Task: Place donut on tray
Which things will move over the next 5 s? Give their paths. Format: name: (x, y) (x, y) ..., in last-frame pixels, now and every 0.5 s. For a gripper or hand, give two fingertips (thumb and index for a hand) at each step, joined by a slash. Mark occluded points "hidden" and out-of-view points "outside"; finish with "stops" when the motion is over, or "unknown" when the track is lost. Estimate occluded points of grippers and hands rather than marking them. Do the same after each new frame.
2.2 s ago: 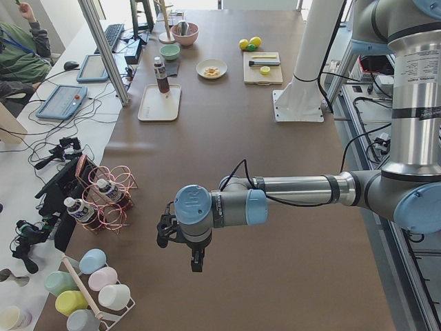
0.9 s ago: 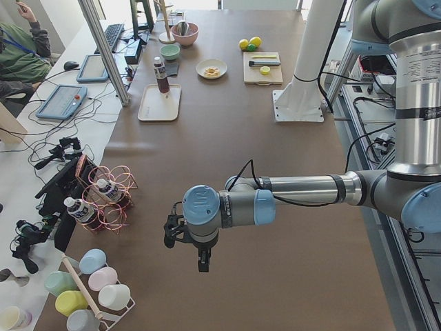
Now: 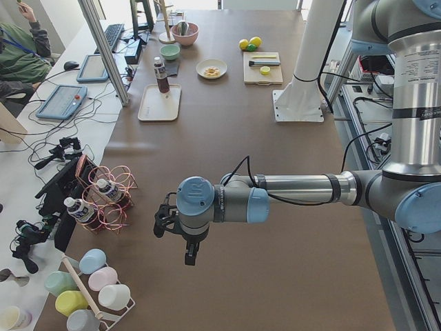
cream round plate: (212, 68) (212, 68) (212, 68) (212, 68) (212, 68) (211, 68) (211, 69) (210, 71) (206, 78) (204, 86) (208, 97)
golden twisted donut: (212, 71) (212, 71) (212, 71) (212, 71) (212, 71) (211, 71) (211, 72) (210, 74) (206, 82) (202, 88) hidden
stick with green handle: (18, 1) (26, 5) (34, 8) (37, 12) (37, 16) (37, 19) (36, 18) (35, 18) stops
hand on the right: (19, 7)/(19, 3) (26, 8)/(25, 3) (33, 9)/(31, 2) (35, 10)/(32, 3) (34, 10)/(31, 4) (33, 10)/(30, 6) (32, 10)/(30, 6) (32, 11)/(30, 6) (32, 13)/(33, 8) stops
robot's left gripper: (189, 254)/(195, 227) (177, 242)/(184, 216) (176, 229)/(184, 204) (175, 225)/(185, 201) (175, 224)/(185, 200) (176, 225)/(186, 201) (176, 225)/(186, 200) (175, 223)/(185, 199) (168, 204)/(178, 180) (174, 186)/(183, 163) (182, 165)/(188, 143)
robot's right gripper: (215, 4)/outside (211, 10)/(209, 5) (210, 31)/(209, 26) (210, 51)/(211, 45) (212, 58)/(213, 53) (214, 62)/(215, 59) (214, 60)/(214, 60) (212, 60)/(212, 60) (208, 67)/(208, 67) (213, 79)/(213, 78) (221, 92)/(221, 92)

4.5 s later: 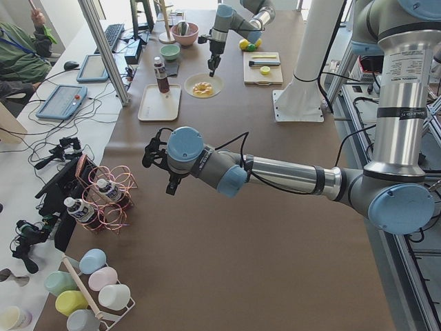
cream round plate: (203, 85) (208, 96) (212, 107) (210, 110) (208, 111) (207, 111) (206, 111) (200, 111) (187, 112) (174, 113) (166, 108)
golden twisted donut: (202, 88) hidden hidden hidden (203, 119) (202, 119) (202, 118) (196, 118) (184, 118) (172, 119) (165, 113)
stick with green handle: (39, 15) (37, 15) (35, 14) (31, 15) (28, 16) stops
hand on the right: (33, 14)/(36, 10) (31, 13)/(34, 9) (29, 13)/(32, 8) (26, 14)/(28, 10) (24, 16)/(24, 12) (23, 17)/(22, 12) stops
robot's left gripper: (174, 186)/(183, 163) (181, 167)/(188, 145) (194, 148)/(195, 127) (198, 143)/(197, 124) (204, 137)/(204, 121) (207, 132)/(208, 123) (207, 127)/(208, 126) (208, 127)/(208, 126) (200, 129)/(200, 129) (181, 124)/(181, 124) (169, 115)/(169, 115)
robot's right gripper: (212, 78)/(212, 78) (221, 91)/(221, 91) (223, 101)/(224, 101) (223, 101)/(223, 101) (221, 100)/(222, 100) (220, 100)/(221, 99) (220, 99)/(220, 99) (218, 99)/(220, 97) (213, 88)/(220, 83) (202, 69)/(207, 63) (196, 51)/(198, 45)

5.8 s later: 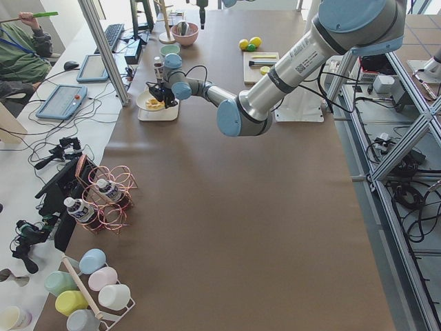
stick with green handle: (25, 17) (25, 18) (25, 18) (26, 18) (26, 18) (26, 18) (28, 20) (29, 21) (29, 24) (27, 26) (25, 29)
hand on the right: (21, 19)/(20, 14) (21, 20)/(20, 14) (21, 20)/(20, 15) (22, 20)/(20, 15) (22, 20)/(20, 15) (22, 20)/(21, 15) (24, 20)/(22, 16) (25, 20)/(24, 17) (25, 22)/(23, 20) (24, 26)/(22, 23) (23, 29)/(21, 27)
robot's left gripper: (166, 107)/(165, 107) (167, 107)/(165, 103) (178, 119)/(172, 105) (186, 147)/(185, 131) (182, 196)/(186, 176) (193, 231)/(196, 208) (198, 239)/(200, 215) (199, 250)/(199, 225) stops
robot's right gripper: (201, 26)/(200, 20) (203, 21)/(201, 15) (203, 14)/(201, 8) (206, 5)/outside (210, 2)/outside outside stops

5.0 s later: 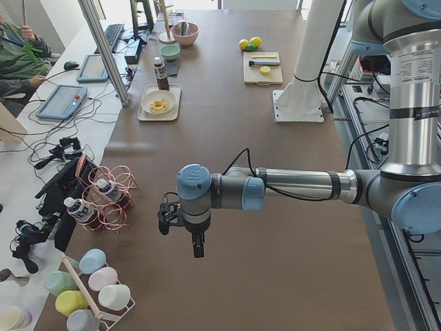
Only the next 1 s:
hand on the left: (41, 77)/(45, 78) (35, 65)/(40, 67) (29, 53)/(35, 56)

